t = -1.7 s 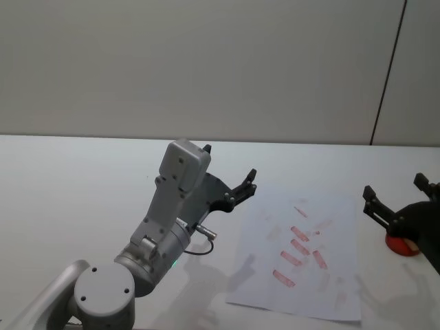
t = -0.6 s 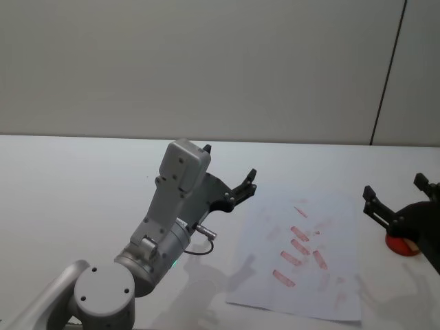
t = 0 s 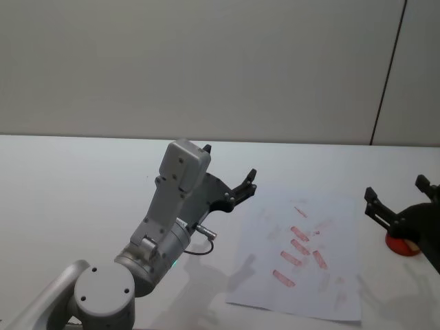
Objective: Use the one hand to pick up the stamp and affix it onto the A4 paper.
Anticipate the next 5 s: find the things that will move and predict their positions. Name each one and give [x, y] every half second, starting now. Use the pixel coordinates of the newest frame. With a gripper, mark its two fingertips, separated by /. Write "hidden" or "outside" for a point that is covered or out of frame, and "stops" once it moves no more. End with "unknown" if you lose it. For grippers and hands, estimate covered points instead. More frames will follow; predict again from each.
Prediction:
robot's right gripper: [367, 192]/[415, 180] [378, 207]/[425, 198] [395, 211]/outside [403, 210]/outside [406, 211]/outside [398, 218]/outside [391, 225]/[433, 223] [388, 228]/[430, 226] [385, 230]/[426, 227] [387, 231]/[420, 229] [396, 231]/[411, 230]

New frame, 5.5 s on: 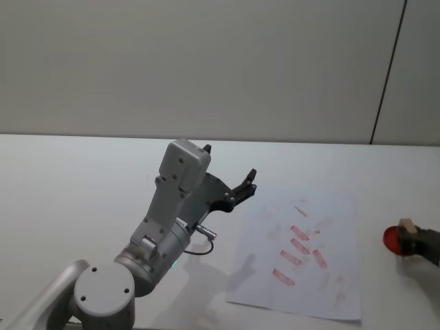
wooden stamp: [407, 233] [407, 210] [390, 196] [367, 192] [353, 193] [343, 194] [343, 197] [345, 201] [345, 204] [345, 206] [344, 209]
robot's right gripper: [399, 230]/[409, 229] [399, 205]/[409, 205] [384, 192]/[394, 193] [361, 189]/[370, 189] [345, 187]/[354, 187] [335, 189]/[344, 189] [334, 191]/[343, 191] [337, 196]/[346, 196] [337, 199]/[346, 199] [337, 202]/[346, 202] [337, 207]/[346, 207]

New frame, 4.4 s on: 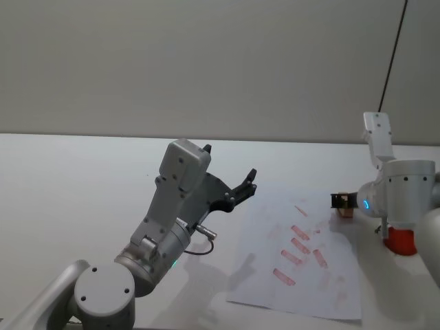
wooden stamp: [345, 205] [345, 209] [344, 212] [342, 204] [339, 188] [335, 172] [349, 175] [373, 190] [397, 206] [412, 218] [417, 222]
robot's right gripper: [337, 201]/[346, 201] [337, 206]/[346, 205] [336, 213]/[345, 212] [335, 218]/[344, 218] [332, 215]/[341, 214] [326, 181]/[335, 181] [330, 155]/[339, 154] [356, 173]/[365, 173] [387, 204]/[397, 203] [404, 218]/[414, 218] [409, 221]/[419, 221]

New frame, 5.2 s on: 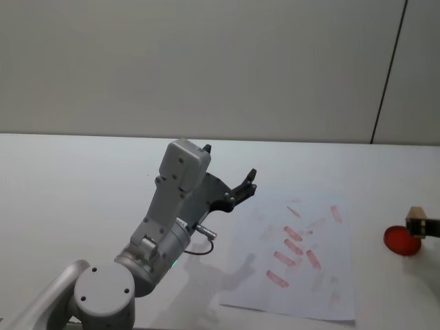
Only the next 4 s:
wooden stamp: [417, 223] [413, 223] [408, 225] [405, 231] [404, 234] stops
robot's right gripper: [408, 222]/[418, 222] [405, 223]/[414, 223] [399, 225]/[409, 224] [397, 231]/[406, 230] [396, 233]/[406, 232] [386, 234]/[413, 231] [379, 232]/[421, 227] [384, 211]/[426, 204] [392, 182]/[437, 173]

